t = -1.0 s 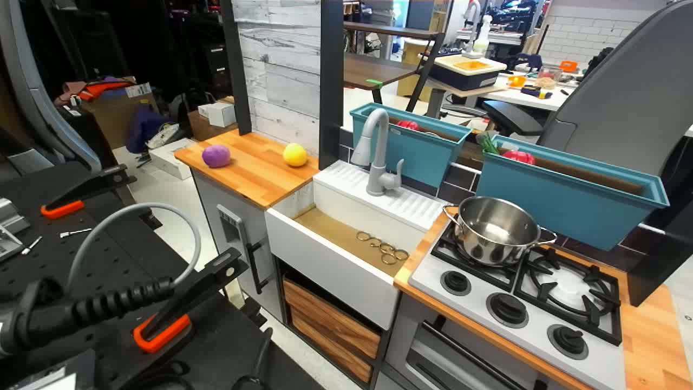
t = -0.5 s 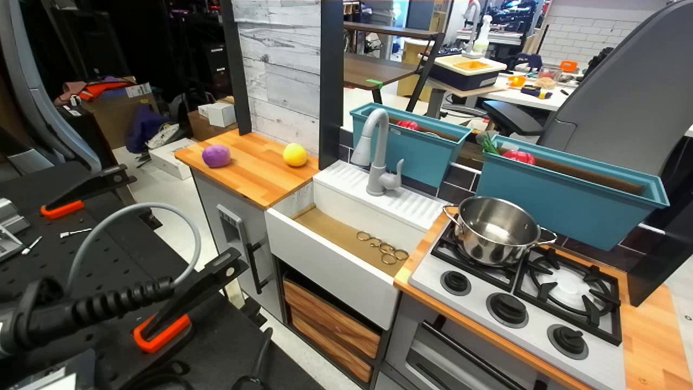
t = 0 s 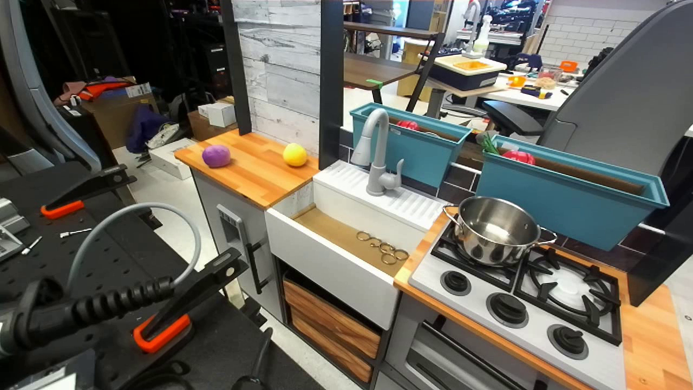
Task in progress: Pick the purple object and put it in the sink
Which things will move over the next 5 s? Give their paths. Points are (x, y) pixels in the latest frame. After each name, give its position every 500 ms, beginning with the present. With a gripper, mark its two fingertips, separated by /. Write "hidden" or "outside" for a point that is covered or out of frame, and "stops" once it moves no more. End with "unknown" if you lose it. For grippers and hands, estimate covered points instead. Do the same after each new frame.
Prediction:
purple toy onion: (217, 156) (217, 156) (217, 156) (217, 156) (217, 156) (217, 156) (217, 156) (225, 152) (239, 146) (259, 152) (284, 176)
gripper: outside outside (110, 51)/(132, 49) (174, 102)/(188, 90) (197, 119)/(208, 103) (209, 140)/(217, 124) (214, 160)/(223, 143) (218, 164)/(224, 155) (231, 156)/(234, 153) (262, 162)/(266, 159) (284, 191)/(289, 188)

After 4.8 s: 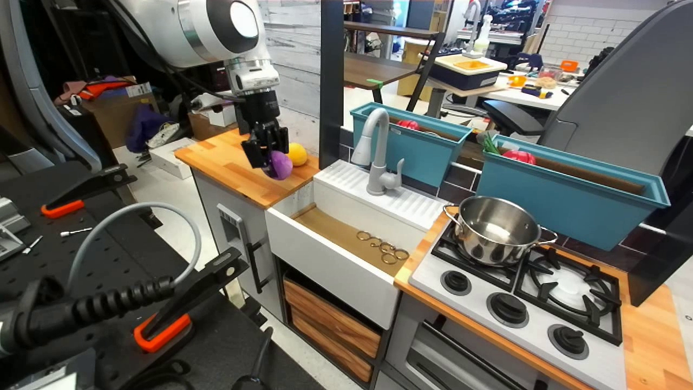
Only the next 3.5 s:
purple toy onion: (276, 166) (296, 191) (313, 212) (321, 220) stops
gripper: (275, 180)/(279, 177) (294, 205)/(299, 202) (307, 232)/(312, 229) (323, 242)/(328, 238) (323, 240)/(328, 237) (312, 234)/(322, 228) (298, 218)/(318, 207) (292, 191)/(312, 180)

